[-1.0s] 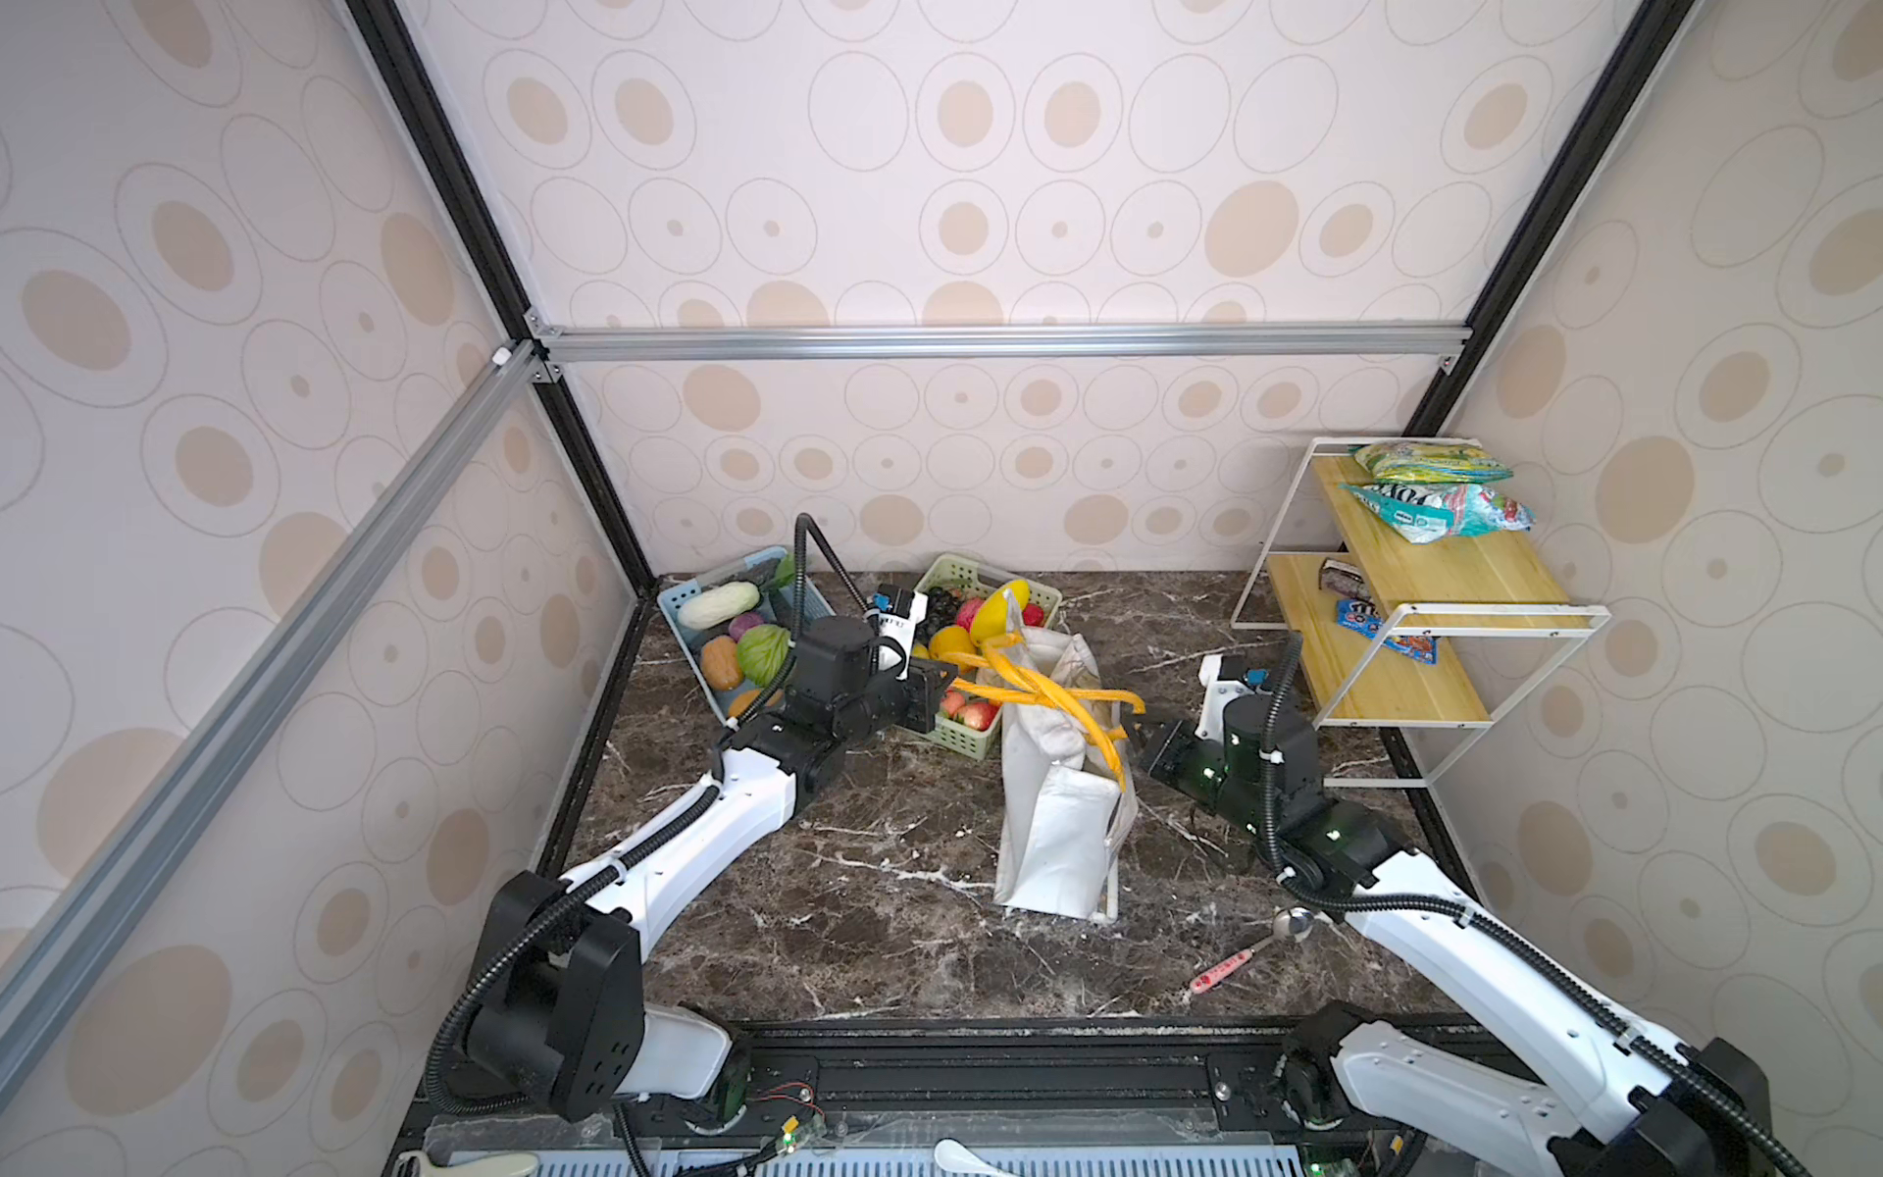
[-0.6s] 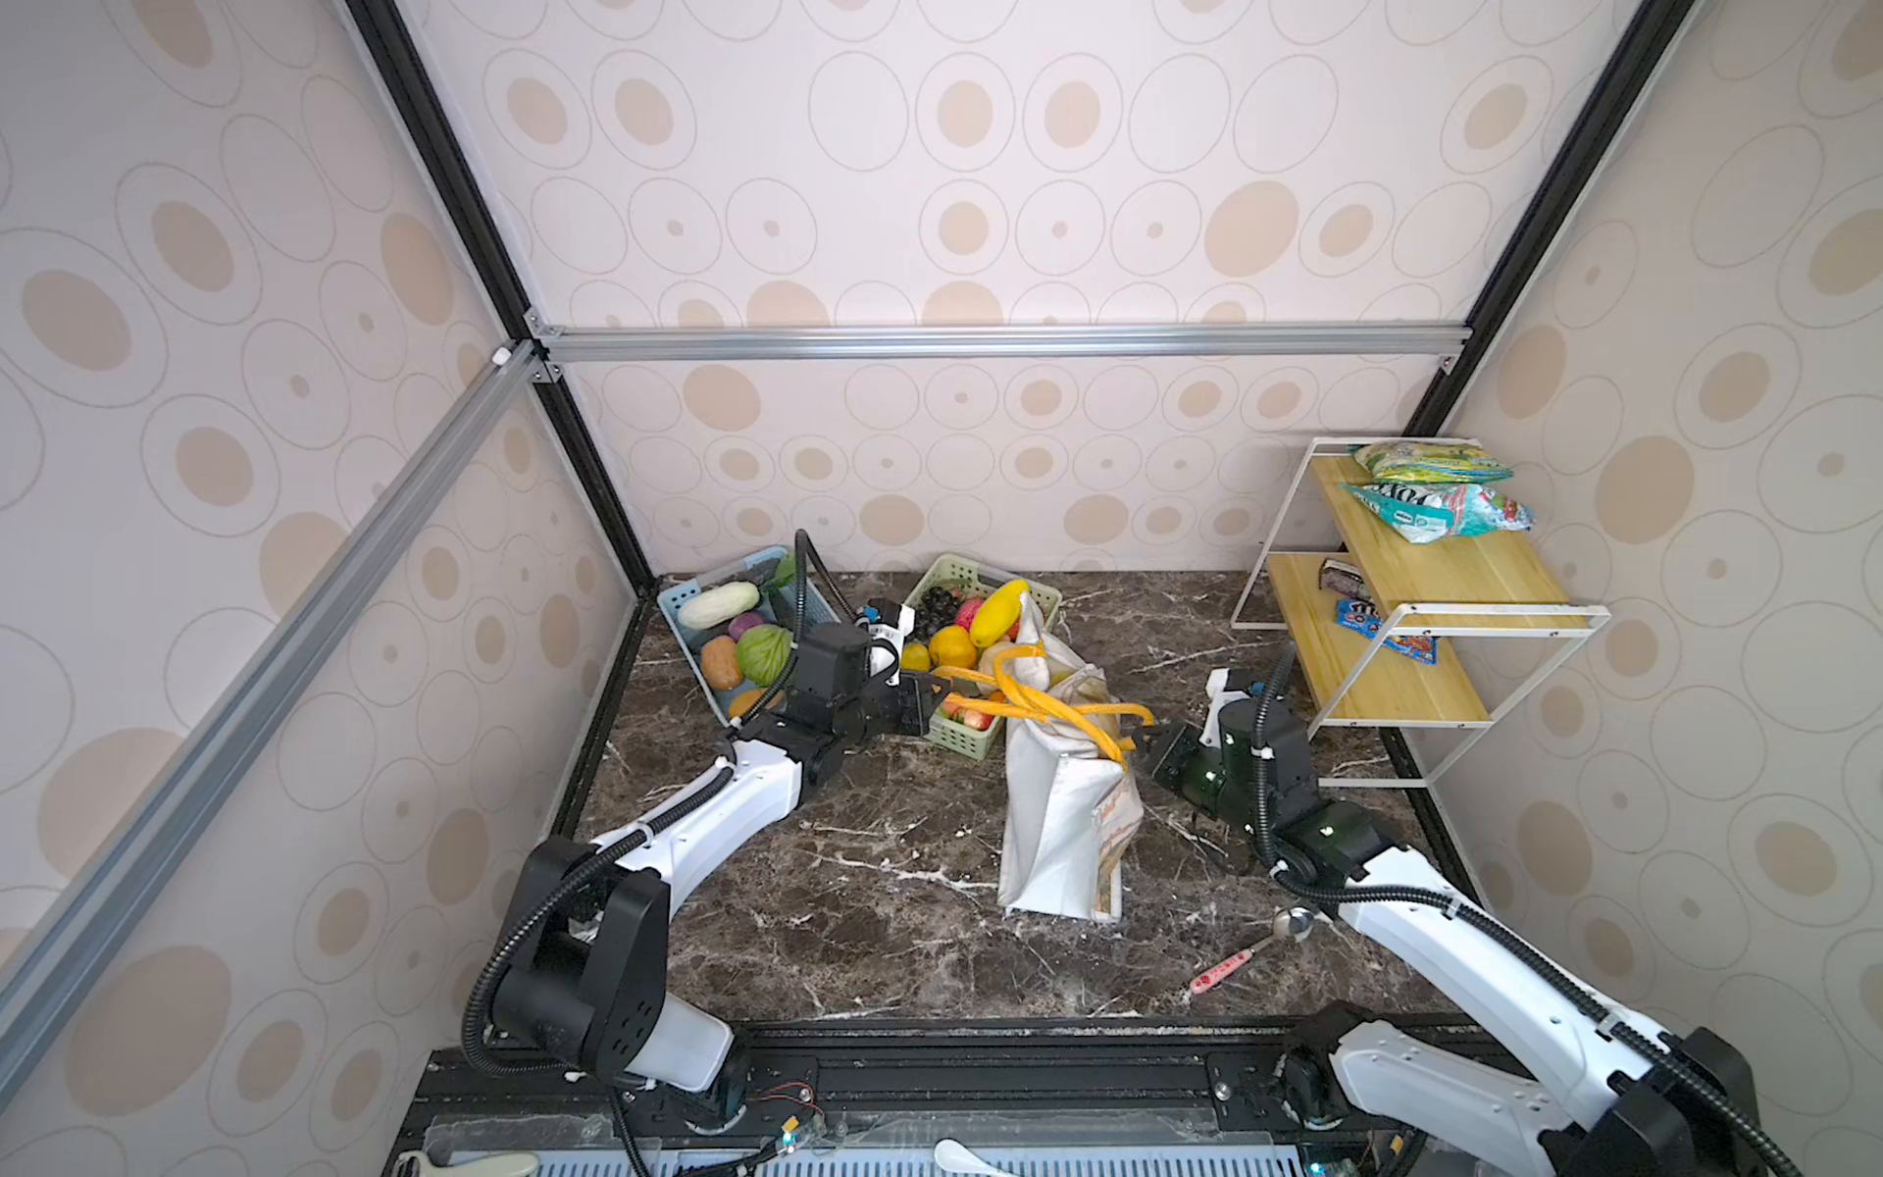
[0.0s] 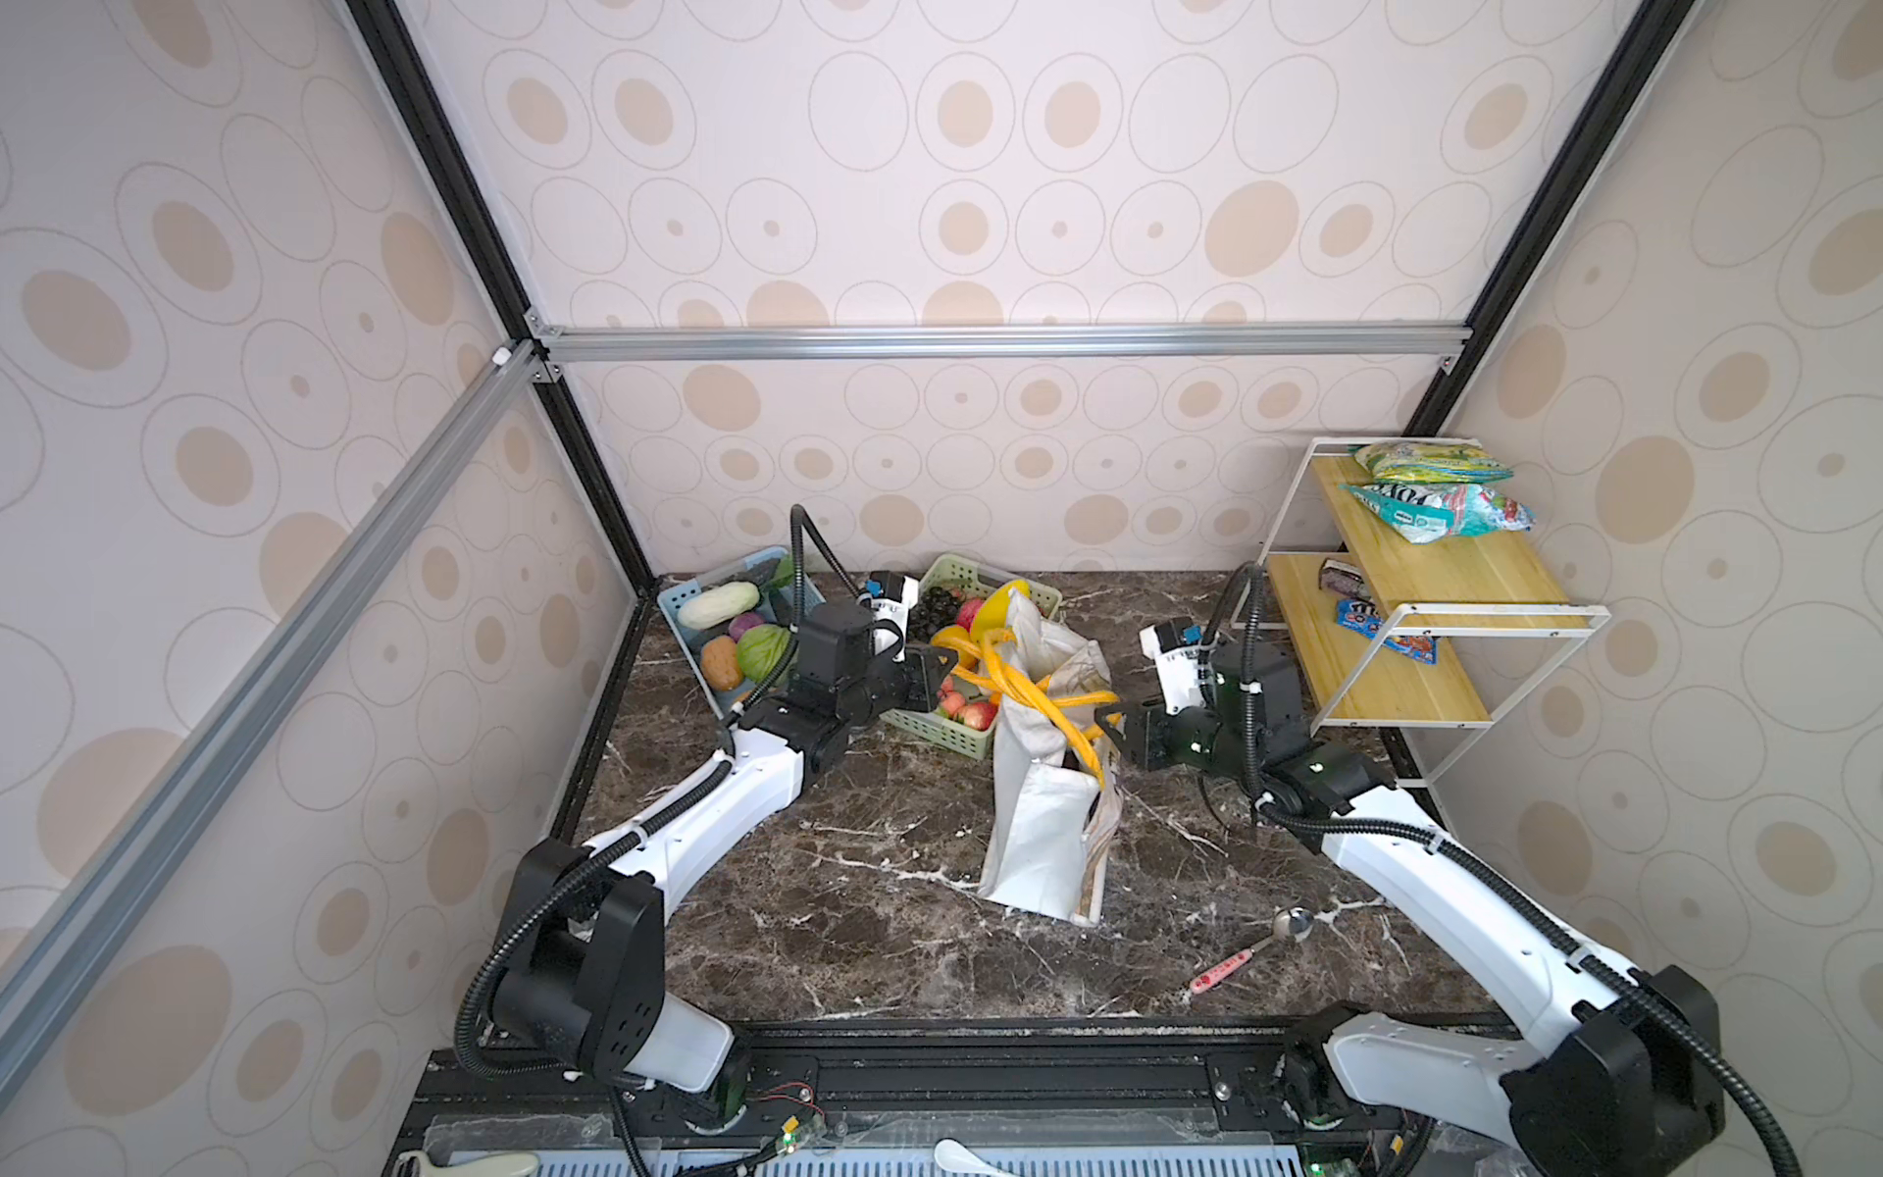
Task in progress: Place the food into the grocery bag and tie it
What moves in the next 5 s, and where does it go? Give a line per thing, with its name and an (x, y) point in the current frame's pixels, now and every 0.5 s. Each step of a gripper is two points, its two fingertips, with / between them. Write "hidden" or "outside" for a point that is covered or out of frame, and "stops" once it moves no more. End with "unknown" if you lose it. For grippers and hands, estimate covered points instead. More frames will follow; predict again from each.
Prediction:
white grocery bag with yellow handles: (1050, 759) (1048, 759) (1048, 761) (1046, 761) (1076, 767) (1096, 782) (1100, 788) (1102, 783) (1104, 778) stops
robot's left gripper: (957, 659)/(958, 659) (963, 650)/(965, 650) (964, 648)/(966, 648) (962, 648)/(964, 648) (950, 663)/(952, 663) (942, 703)/(944, 703) (941, 708)/(942, 708) (924, 670)/(942, 669) (880, 635)/(938, 633) (753, 687)/(824, 683) (724, 736)/(797, 733)
robot's right gripper: (1097, 713)/(1120, 708) (1072, 726)/(1111, 702) (1041, 717)/(1081, 678) (1045, 689)/(1057, 677) (1157, 681)/(1161, 681) (1195, 734)/(1197, 736) (1193, 744)/(1195, 747) (1218, 690)/(1241, 705) (1215, 671)/(1273, 696) (1238, 727)/(1312, 747) (1241, 742)/(1315, 759)

